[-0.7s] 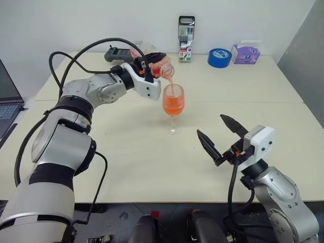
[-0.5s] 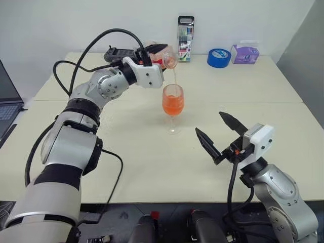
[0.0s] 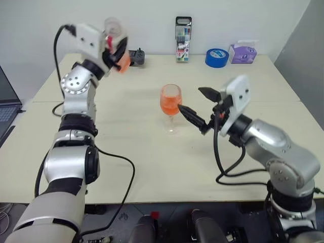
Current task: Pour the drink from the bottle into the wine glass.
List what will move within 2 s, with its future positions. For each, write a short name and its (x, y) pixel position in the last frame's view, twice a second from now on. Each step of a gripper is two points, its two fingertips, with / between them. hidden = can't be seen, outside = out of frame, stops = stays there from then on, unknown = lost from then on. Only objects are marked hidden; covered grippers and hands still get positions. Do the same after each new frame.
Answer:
clear plastic bottle of orange drink: (117, 47) (95, 93) (96, 97) (98, 101) (98, 101)
left gripper: (107, 33)/(127, 37) (81, 82)/(101, 81) (81, 91)/(104, 92) (81, 100)/(106, 102) (92, 98)/(113, 105)
right gripper: (178, 105)/(198, 89) (152, 92)/(171, 76) (156, 90)/(176, 76) (161, 88)/(181, 75) (183, 82)/(202, 71)

